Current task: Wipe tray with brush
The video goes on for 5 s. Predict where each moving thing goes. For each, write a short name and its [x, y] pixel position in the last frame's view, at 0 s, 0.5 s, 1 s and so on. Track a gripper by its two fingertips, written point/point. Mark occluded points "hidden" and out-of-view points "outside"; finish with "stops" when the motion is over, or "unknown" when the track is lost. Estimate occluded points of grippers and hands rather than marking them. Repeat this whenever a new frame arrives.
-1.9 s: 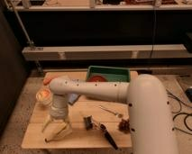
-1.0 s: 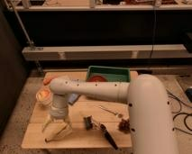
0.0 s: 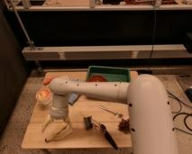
robot's right gripper: [68, 129]/[44, 132] [70, 124]/[47, 130] [80, 115]/[59, 127] [82, 116]/[62, 129] [95, 116]/[77, 130] [105, 120]/[89, 134] [105, 122]/[90, 137] [103, 124]/[87, 138] [105, 125]/[87, 138] [107, 126]/[90, 139] [107, 127]/[91, 140]

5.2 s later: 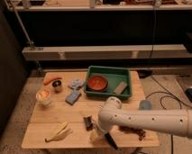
black-handled brush: [100, 130] [98, 133] [92, 129] [88, 124] [85, 120] [88, 112] [91, 104] [102, 95] [113, 88] [119, 86] [121, 88]
robot's right gripper: [105, 130]/[93, 139] [102, 134]/[98, 137] [96, 132]/[95, 133] [89, 123]/[88, 123] [89, 121]/[88, 121] [89, 121]/[88, 121] [95, 106]/[94, 107] [105, 92]/[104, 93] [115, 88]/[114, 88] [124, 91]/[123, 91] [124, 91]/[123, 91]

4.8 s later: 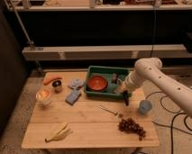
black-handled brush: [121, 87] [120, 89] [120, 90] [123, 89] [125, 87] [123, 85] [118, 82] [114, 81] [117, 88] [121, 91] [122, 89]
green tray: [108, 82] [108, 82] [108, 82] [108, 82] [108, 82] [108, 82] [108, 82] [107, 83] [105, 85] stops
red bowl: [97, 83] [97, 83] [97, 83] [97, 83] [97, 83] [97, 83] [97, 83] [97, 84] [94, 86] stops
grey rectangular sponge: [121, 88] [121, 88] [121, 88] [121, 88] [121, 88] [121, 88] [121, 88] [120, 89] [117, 90] stops
robot's right gripper: [124, 91]/[123, 91] [123, 91]/[122, 91] [122, 94]/[121, 94] [125, 96]/[124, 95] [129, 94]/[128, 94] [127, 86]/[126, 86] [122, 84]/[121, 84] [117, 86]/[116, 86] [119, 92]/[118, 91] [123, 94]/[122, 94] [126, 93]/[124, 93]

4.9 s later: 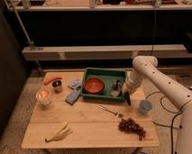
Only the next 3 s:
black-handled brush: [123, 90] [119, 85] [115, 83] [116, 87] [118, 89] [122, 88] [124, 88]
robot's right gripper: [125, 94]/[124, 93] [122, 89]/[121, 89] [117, 87]/[116, 87] [117, 91]/[116, 91] [123, 94]/[122, 94] [126, 95]/[125, 95] [126, 90]/[125, 90]

